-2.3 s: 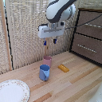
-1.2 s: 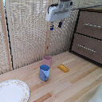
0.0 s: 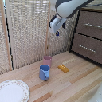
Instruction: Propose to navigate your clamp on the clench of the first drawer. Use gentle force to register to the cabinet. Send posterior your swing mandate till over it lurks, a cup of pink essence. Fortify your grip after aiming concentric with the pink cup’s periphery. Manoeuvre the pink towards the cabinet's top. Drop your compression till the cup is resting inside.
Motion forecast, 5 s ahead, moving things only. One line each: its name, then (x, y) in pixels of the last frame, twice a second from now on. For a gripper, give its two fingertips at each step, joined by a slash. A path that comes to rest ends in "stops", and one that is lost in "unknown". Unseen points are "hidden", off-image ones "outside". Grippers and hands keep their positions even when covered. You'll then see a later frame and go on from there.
gripper: (63, 28)/(58, 35) (64, 29)/(59, 36) (66, 29)/(62, 37) (71, 26)/(67, 35) (75, 23)/(71, 32) (81, 20)/(78, 30) (85, 20)/(81, 30) (88, 21)/(85, 31) (96, 20)/(92, 30) (97, 22)/(94, 31) (94, 25)/(91, 32)

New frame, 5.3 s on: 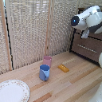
brown fabric drawer with metal handle: (90, 24) (90, 25) (89, 26) (87, 27) (86, 28) stops
gripper: (94, 25)/(92, 29) (92, 26)/(92, 27) (90, 26)/(90, 28) (86, 28)/(85, 30) (84, 30)/(83, 31) (84, 28)/(82, 32) (83, 25)/(79, 34) (78, 30)/(73, 38) (75, 34)/(68, 41) (73, 39)/(65, 44) (71, 42)/(63, 46)

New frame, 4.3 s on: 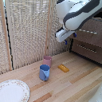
pink cup: (47, 62) (47, 62) (47, 62) (47, 62) (47, 62) (47, 62) (47, 62) (47, 61) (47, 61) (46, 61) (47, 58)
gripper: (74, 37)/(66, 43) (72, 41)/(64, 45) (69, 45)/(60, 47) (63, 49)/(55, 51) (58, 52)/(49, 53) (56, 54)/(48, 55) (57, 58)/(48, 59) (55, 61)/(47, 61) (55, 61)/(47, 61) (52, 61)/(50, 61) (51, 58)/(51, 58)

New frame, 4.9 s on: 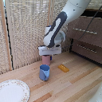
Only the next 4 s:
pink cup: (46, 59) (49, 52) (54, 40) (58, 29) (62, 19) (67, 7) (79, 2) (85, 1) (90, 1)
gripper: (51, 59)/(50, 59) (54, 51)/(54, 51) (59, 38)/(59, 39) (65, 28)/(64, 28) (67, 19)/(67, 19) (74, 8)/(73, 8) outside outside outside

